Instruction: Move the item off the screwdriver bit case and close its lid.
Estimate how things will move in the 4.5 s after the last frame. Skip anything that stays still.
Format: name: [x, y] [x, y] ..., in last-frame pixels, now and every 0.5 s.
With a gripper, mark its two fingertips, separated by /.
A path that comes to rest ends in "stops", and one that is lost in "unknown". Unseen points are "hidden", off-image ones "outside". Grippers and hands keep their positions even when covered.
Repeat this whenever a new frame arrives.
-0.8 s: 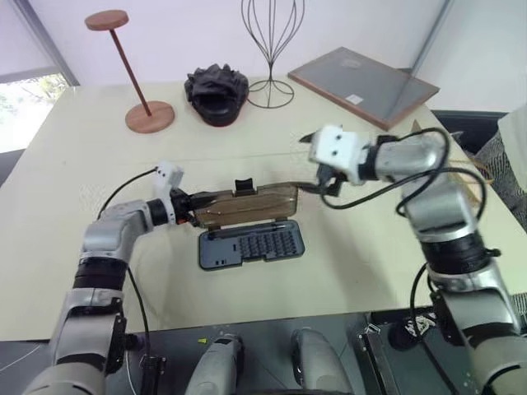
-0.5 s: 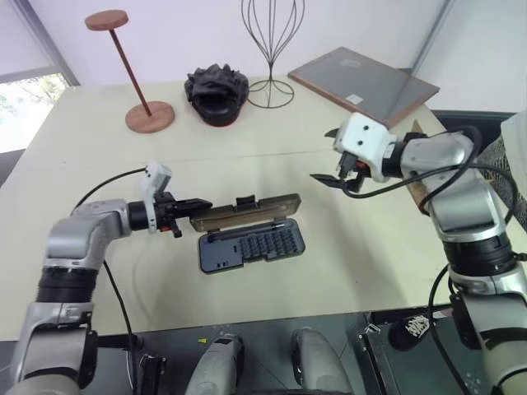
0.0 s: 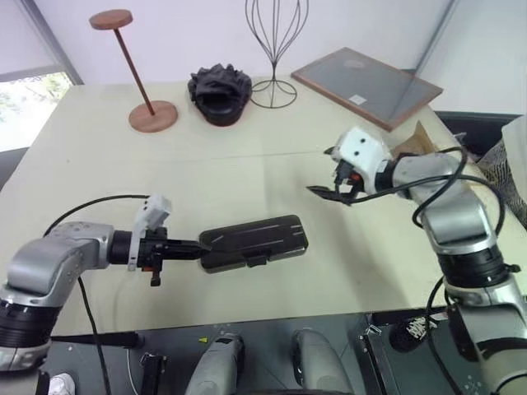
left gripper: [211, 249]/[211, 251] [218, 204]/[218, 206] [242, 208]/[241, 210] [256, 218]/[255, 221] [260, 222]/[257, 225] [259, 224]/[256, 226] [256, 225]/[253, 228] [250, 224]/[248, 227] [241, 210]/[240, 212] [232, 195]/[231, 197]
right gripper: [324, 152]/[306, 188] [293, 204]/[291, 212] [267, 258]/[267, 261] [253, 268]/[252, 270] [250, 258]/[248, 260] [247, 258]/[244, 261] [243, 260]/[240, 263] [244, 259]/[242, 262] [263, 251]/[262, 254] [282, 244]/[282, 247]

